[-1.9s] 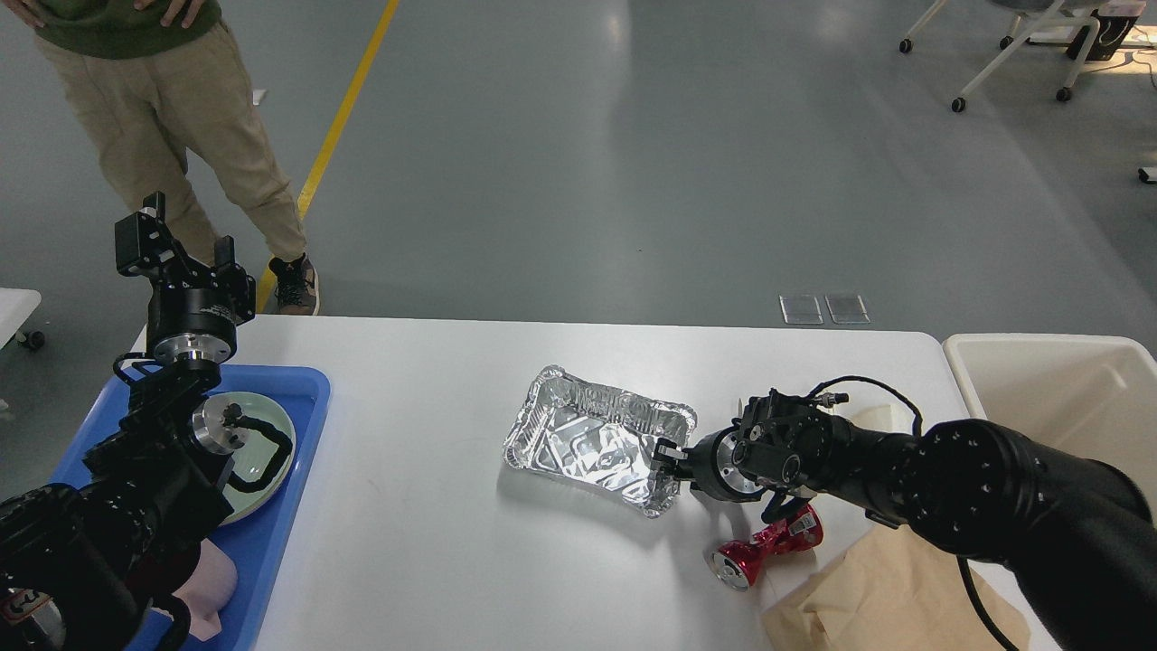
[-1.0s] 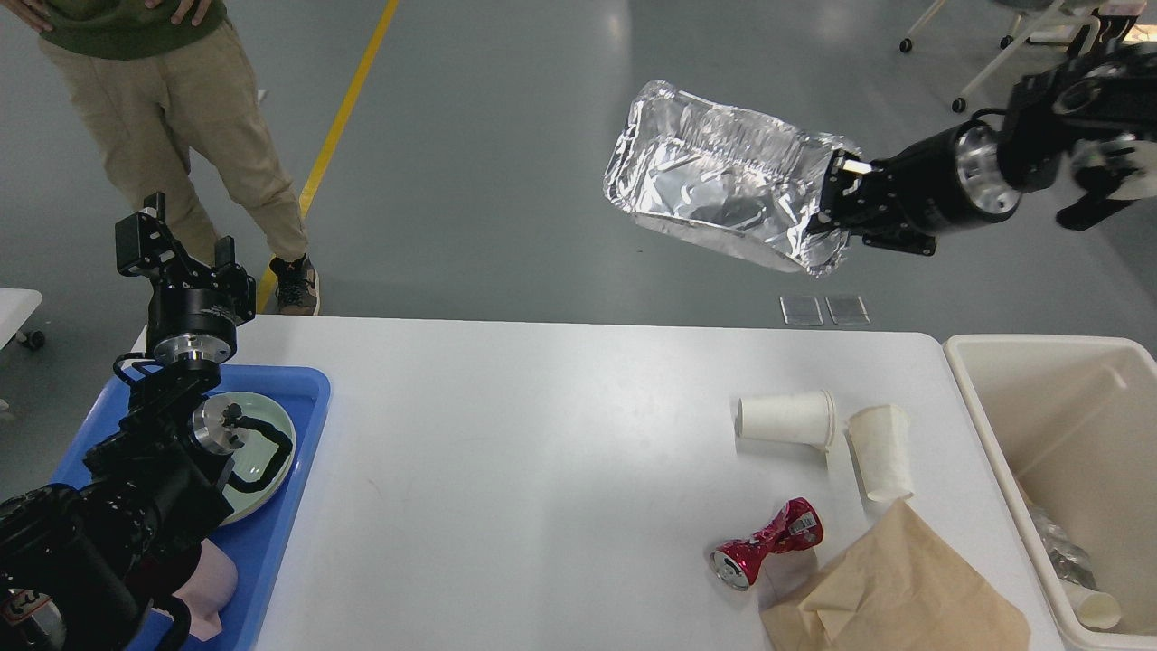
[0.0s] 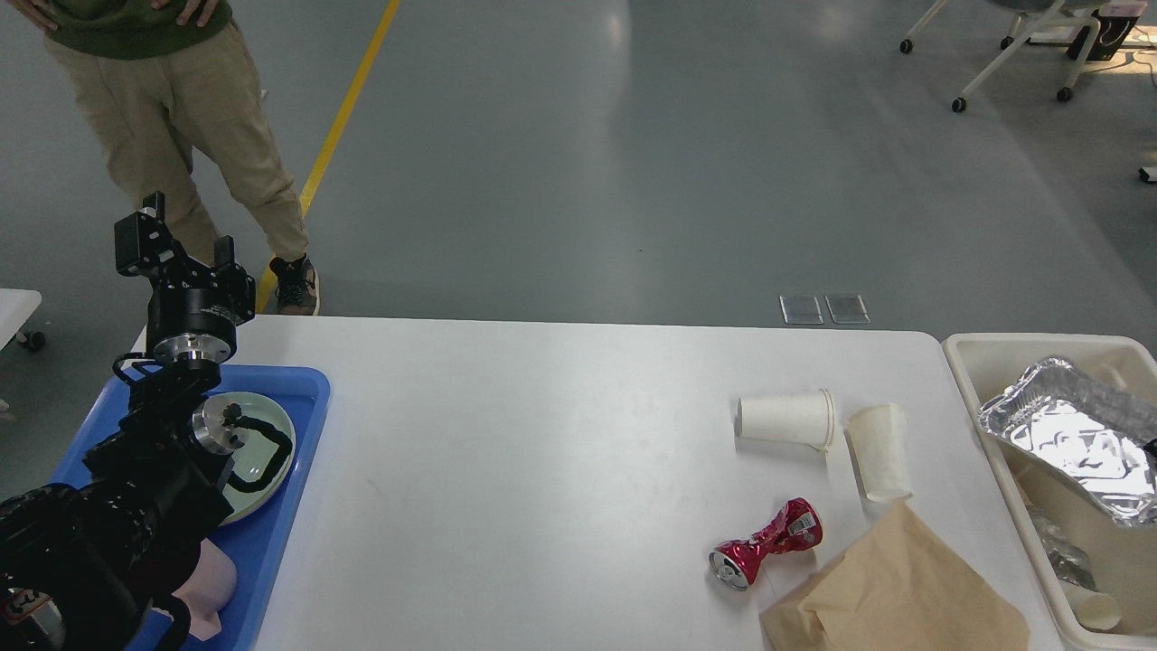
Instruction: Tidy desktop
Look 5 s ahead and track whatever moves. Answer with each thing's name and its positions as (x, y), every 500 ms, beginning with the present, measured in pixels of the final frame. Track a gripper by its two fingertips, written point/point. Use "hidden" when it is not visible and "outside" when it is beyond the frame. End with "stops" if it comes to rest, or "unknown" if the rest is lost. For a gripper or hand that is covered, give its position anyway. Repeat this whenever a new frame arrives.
aluminum foil tray: (1081, 439) (1049, 519) (1054, 519) (1049, 512) stops
white paper cup: (879, 452) (879, 452) (879, 452) (879, 452) (879, 452) (879, 452) (882, 452) (930, 404) (930, 213) (1001, 229) (1135, 390)
robot's right gripper: (1151, 452)/outside (1090, 355)/(1152, 411) (832, 204)/(911, 230) (804, 175)/(892, 197) (854, 439)/(933, 466) (852, 462)/(927, 478) (874, 468)/(902, 471) (919, 437)/(919, 437) (924, 233)/(924, 233) (983, 187)/(983, 187) (1112, 369)/outside

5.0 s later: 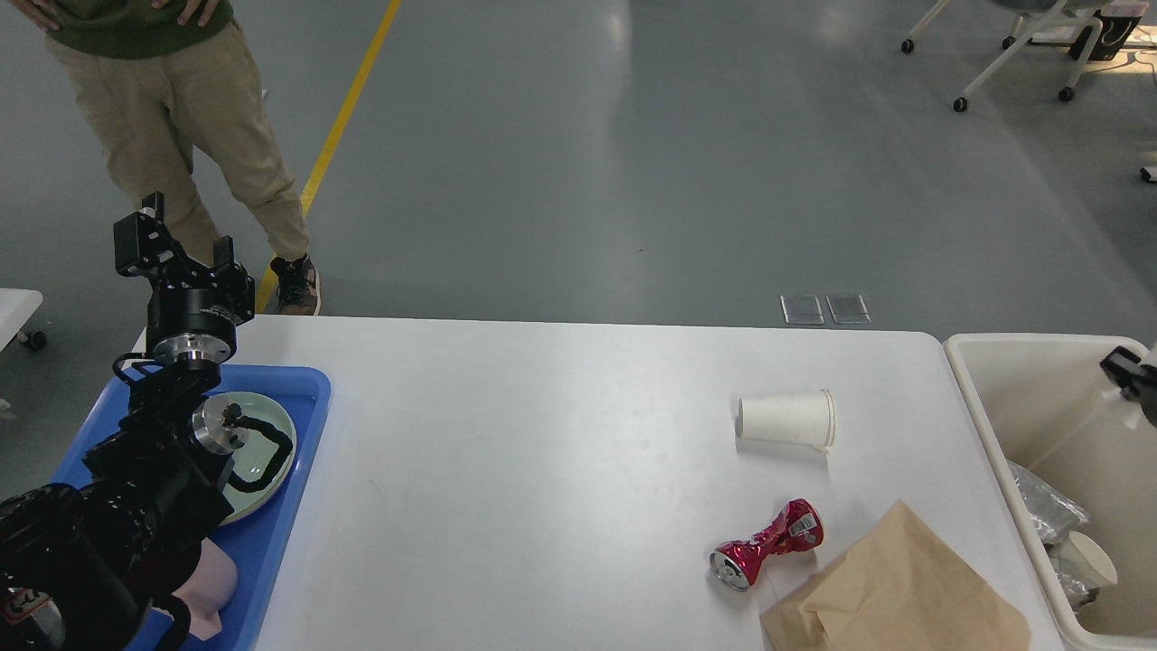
white paper cup: (1139, 385) (1022, 500) (1021, 483) hidden hidden hidden hidden hidden hidden hidden hidden
crushed red can: (767, 544) (767, 544) (767, 544) (767, 544) (767, 544) (766, 545) (765, 549) (763, 553) (767, 480) (857, 192) (1112, 283)
brown paper bag: (897, 599) (897, 599) (897, 599) (897, 599) (897, 599) (899, 600) (907, 606) (916, 612) stops
robot's right gripper: (1114, 365)/outside (1091, 402)/outside (885, 254)/(953, 284) (739, 289)/(822, 299) (757, 410)/(838, 423) (751, 499)/(820, 530) (741, 521)/(798, 553) (758, 545)/(758, 545) (770, 463)/(770, 463) (855, 193)/(855, 193) (1132, 256)/(1132, 256)

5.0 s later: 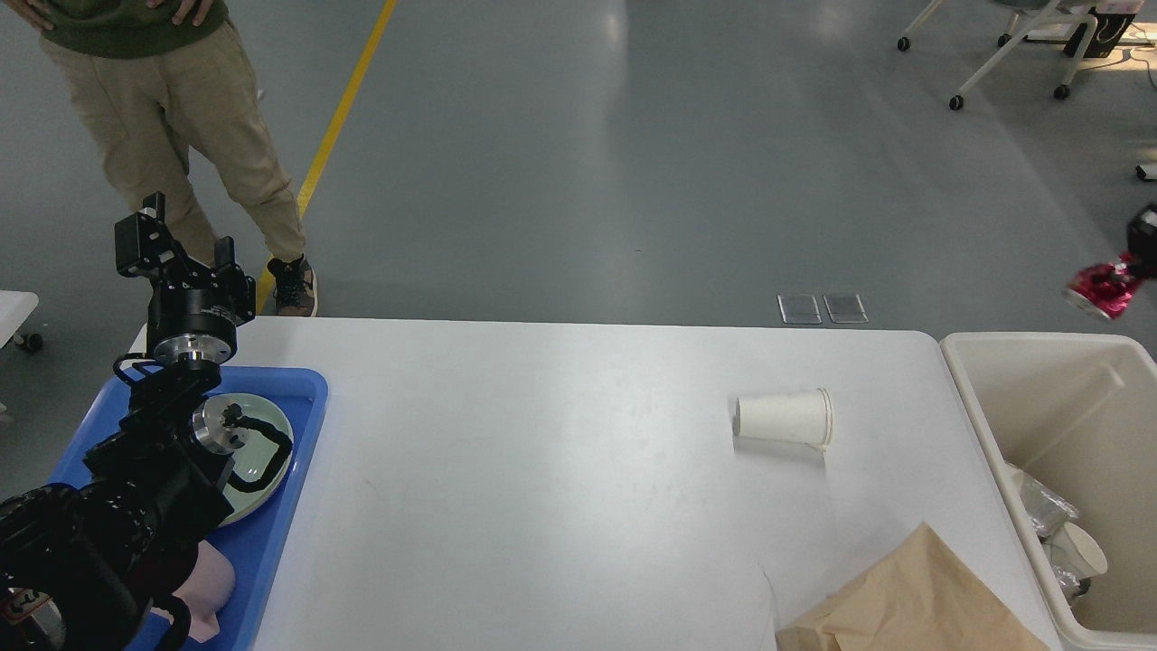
crushed red can: (1114, 284) (1132, 467) (1063, 550) hidden hidden hidden hidden hidden hidden hidden hidden
brown paper bag: (917, 613) (917, 613) (917, 613) (917, 613) (917, 613) (917, 613) (918, 615) (919, 618) (923, 602) (924, 524) (938, 347)
robot's right gripper: (1134, 258)/(1134, 258) (1149, 401)/outside (1070, 344)/(1143, 388) (895, 243)/(977, 266) (843, 276)/(938, 295) (896, 463)/(985, 494) (889, 546)/(977, 580) (862, 564)/(944, 601) (894, 564)/(894, 564) (906, 471)/(906, 471) (936, 243)/(936, 243)

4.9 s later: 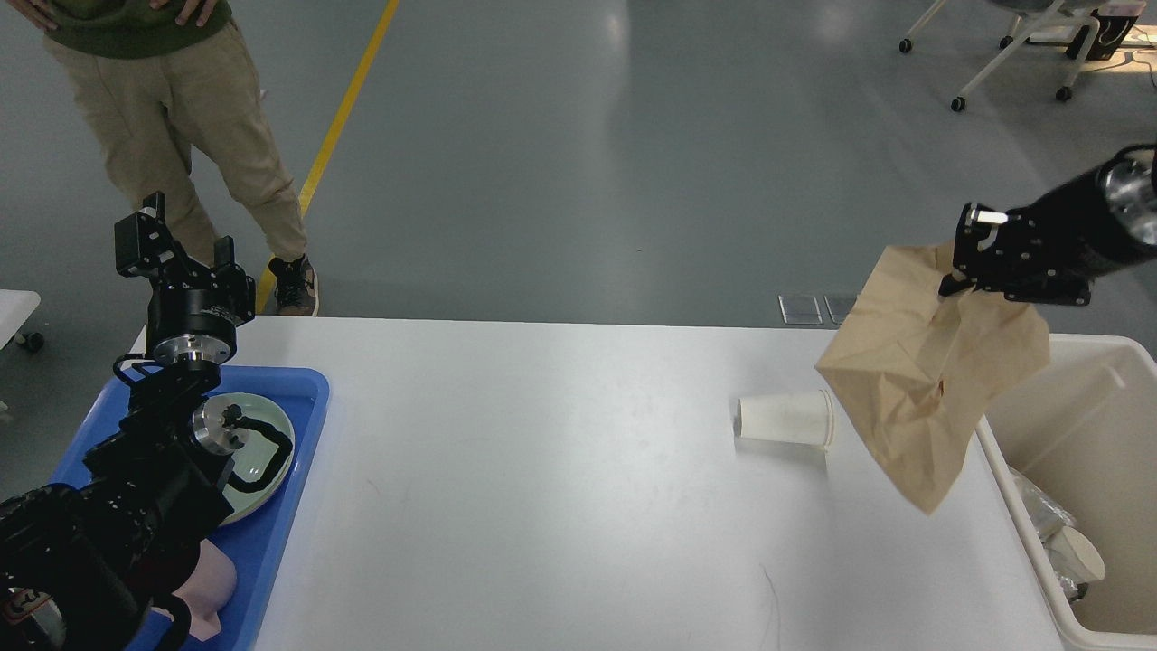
brown paper bag: (931, 367) (974, 245) (1137, 411) (1090, 441) (1043, 470) stops
robot's right gripper: (937, 296)/(937, 296) (1003, 168)/(1003, 168) outside (1137, 387)/outside (945, 241)/(1023, 266) (807, 232)/(899, 242) (784, 251)/(877, 257) (771, 339)/(820, 394) (796, 378)/(821, 441) (792, 391)/(804, 435) (792, 411)/(794, 419)

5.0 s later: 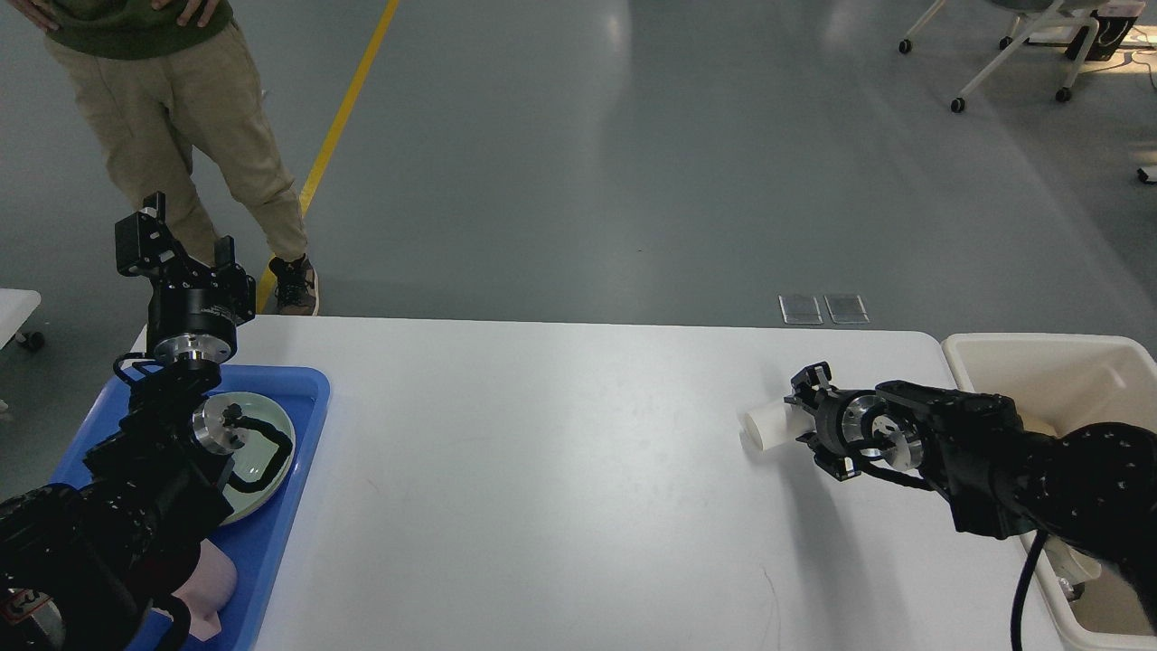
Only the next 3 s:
white paper cup: (785, 421) (833, 355) (894, 172) (1143, 355) (1104, 485) hidden hidden
robot's right gripper: (792, 411)/(795, 419) (846, 318)/(851, 326) (908, 142)/(915, 152) outside (1139, 414)/outside (1104, 321)/(1141, 387) (1017, 134)/(964, 199)

